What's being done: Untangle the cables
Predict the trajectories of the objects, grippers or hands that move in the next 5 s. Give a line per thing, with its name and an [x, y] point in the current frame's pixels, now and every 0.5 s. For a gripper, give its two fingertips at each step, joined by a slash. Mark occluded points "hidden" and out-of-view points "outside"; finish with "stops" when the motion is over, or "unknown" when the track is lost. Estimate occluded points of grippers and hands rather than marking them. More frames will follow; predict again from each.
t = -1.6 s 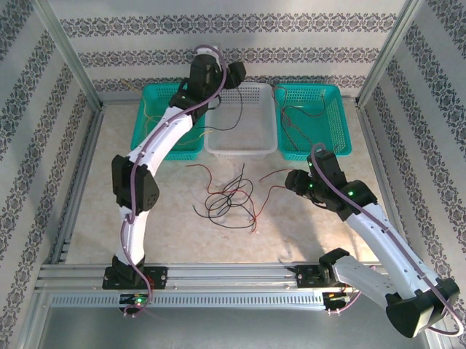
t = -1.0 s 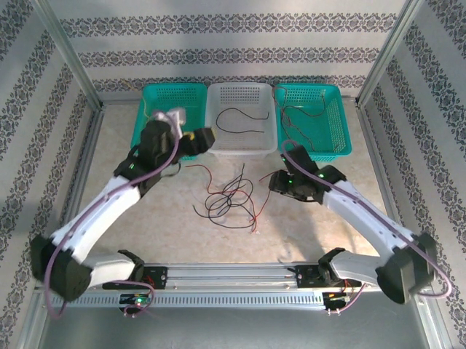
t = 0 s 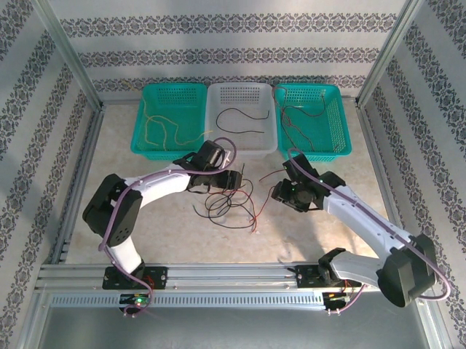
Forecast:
black cable: [232, 193] [238, 180] [244, 167] [246, 156] [254, 144] [262, 128] [262, 117] [260, 108] [259, 98] [238, 67] [240, 104]
red cable: [226, 192] [240, 190] [255, 188] [257, 180] [246, 192] [250, 189] [256, 159] [261, 157] [267, 164] [283, 192] [295, 188]
robot's left gripper: [224, 180]/[239, 182] [232, 190]/[232, 190] [242, 162]/[242, 162] [243, 159]/[243, 159] [243, 142]/[243, 142] [253, 117]/[253, 117] [252, 107]/[252, 107] [250, 102]/[250, 102] [242, 87]/[242, 87] [233, 48]/[233, 48] [240, 88]/[248, 84]
robot's right gripper: [277, 196]/[289, 203] [280, 196]/[291, 202] [263, 175]/[281, 180] [260, 170]/[268, 172] [266, 174]/[272, 176] [262, 168]/[278, 175] [275, 166]/[291, 171] [249, 165]/[264, 165] [259, 168]/[260, 168] [271, 189]/[272, 189] [284, 185]/[285, 185]

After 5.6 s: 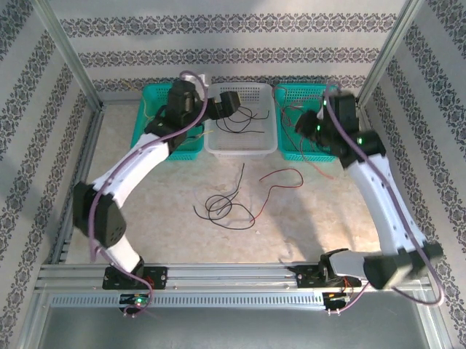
black cable: [218, 202] [218, 202] [218, 202] [218, 202] [218, 202] [218, 202] [218, 202] [220, 199] [224, 189] [226, 169] [226, 125]
red cable: [306, 142] [309, 92] [303, 119] stops
robot's left gripper: [216, 101]/[237, 98] [185, 144]/[209, 144] [174, 152]/[198, 151] [185, 162]/[203, 161] [193, 169]/[210, 168] [193, 174]/[209, 172] [196, 189]/[211, 189] [201, 205]/[209, 205] [210, 202]/[210, 202] [209, 171]/[209, 171] [207, 123]/[207, 123]
robot's right gripper: [301, 123]/[302, 124] [304, 76]/[306, 77] [311, 82]/[320, 91] [277, 164]/[289, 169] [263, 202]/[273, 206] [264, 201]/[264, 201] [268, 197]/[269, 197] [268, 207]/[269, 207] [268, 206]/[269, 206] [269, 204]/[269, 204] [270, 195]/[270, 195]

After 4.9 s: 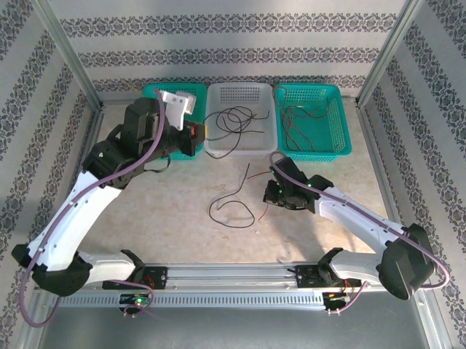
black cable: [224, 132] [236, 94] [235, 116] [235, 124] stops
black cable: [232, 202] [232, 202] [232, 202] [232, 202] [232, 202] [232, 202] [232, 202] [232, 202] [232, 202] [232, 201] [231, 191]
red cable: [271, 190] [272, 187] [279, 179] [292, 147] [307, 114] [309, 111] [308, 114] [307, 120] [307, 124] stops
robot's left gripper: [205, 129]/[205, 129] [220, 84]/[220, 84] [222, 92]/[235, 90] [219, 112]/[231, 110] [207, 145]/[215, 145] [196, 157]/[205, 156] [193, 158]/[208, 156] [195, 161]/[210, 159] [190, 166]/[205, 164] [182, 169]/[196, 168] [192, 172]/[205, 169]
robot's right gripper: [269, 197]/[270, 197] [271, 192]/[271, 192] [276, 186]/[276, 186] [289, 152]/[289, 152] [313, 106]/[314, 106] [319, 79]/[320, 79] [306, 114]/[317, 124] [252, 188]/[266, 189] [235, 203]/[249, 199] [238, 207]/[244, 204] [241, 187]/[242, 187]

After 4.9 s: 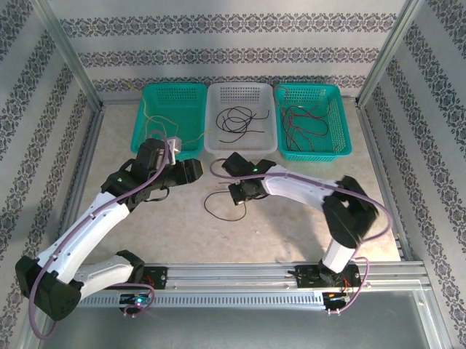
black cable: [229, 196] [242, 171] [248, 158] [256, 151] [252, 149] [246, 133] [241, 105] [236, 85] [234, 86] [247, 104] [257, 111]
robot's left gripper: [187, 171]/[201, 169] [207, 169]/[220, 165] [237, 153]/[249, 157] [248, 163]/[254, 168] [255, 171]/[255, 171] [254, 164]/[254, 164] [255, 113]/[255, 113] [244, 48]/[244, 48] [239, 53]/[239, 53] [237, 75]/[254, 71] [230, 85]/[248, 81]
robot's right gripper: [241, 196]/[241, 196] [250, 161]/[250, 161] [256, 136]/[256, 136] [264, 130]/[265, 130] [261, 129]/[261, 129] [264, 123]/[267, 125] [312, 129]/[323, 141] [311, 157]/[323, 168] [313, 175]/[325, 186] [310, 170]/[322, 181] [308, 163]/[321, 173]

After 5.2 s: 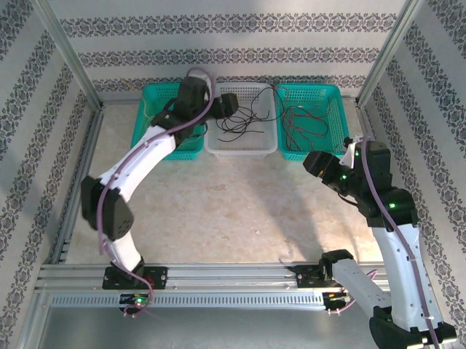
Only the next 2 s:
robot's left gripper: [216, 103]/[234, 101] [151, 167]/[179, 164] [119, 182]/[147, 171] [121, 180]/[147, 174] [129, 168]/[155, 165]
robot's right gripper: [307, 160]/[320, 169] [316, 154]/[338, 165] [330, 180]/[355, 195] [338, 183]/[363, 197] [321, 167]/[347, 175]

